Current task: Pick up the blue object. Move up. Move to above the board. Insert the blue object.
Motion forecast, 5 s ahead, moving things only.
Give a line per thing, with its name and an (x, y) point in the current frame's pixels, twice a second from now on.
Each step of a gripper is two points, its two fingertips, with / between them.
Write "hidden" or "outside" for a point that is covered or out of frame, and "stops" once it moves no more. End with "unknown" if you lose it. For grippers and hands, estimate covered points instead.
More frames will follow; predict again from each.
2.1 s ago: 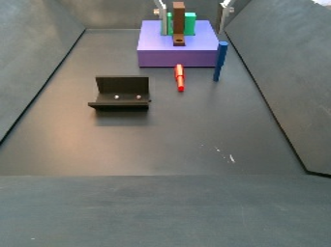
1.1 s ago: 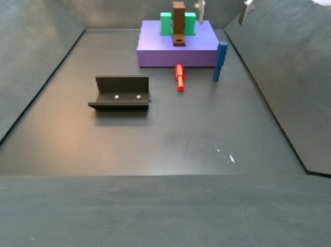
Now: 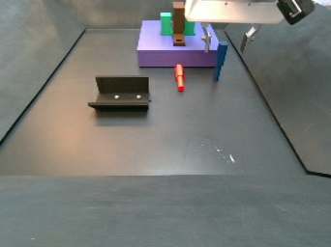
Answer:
blue peg: (220, 61) (223, 61) (226, 61) (228, 61) (227, 54) (237, 25) (244, 1) hidden hidden hidden hidden
gripper: (206, 49)/(240, 50) (217, 53)/(232, 53) (218, 53)/(233, 53) (220, 51)/(235, 51) (219, 49)/(234, 50) (224, 24)/(241, 24) outside outside outside outside outside

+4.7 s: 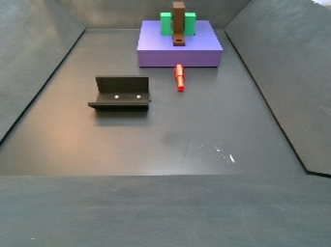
gripper: outside outside outside outside outside outside outside outside (170, 3)/(182, 3) (171, 6)/(182, 6) (168, 11)/(180, 10)

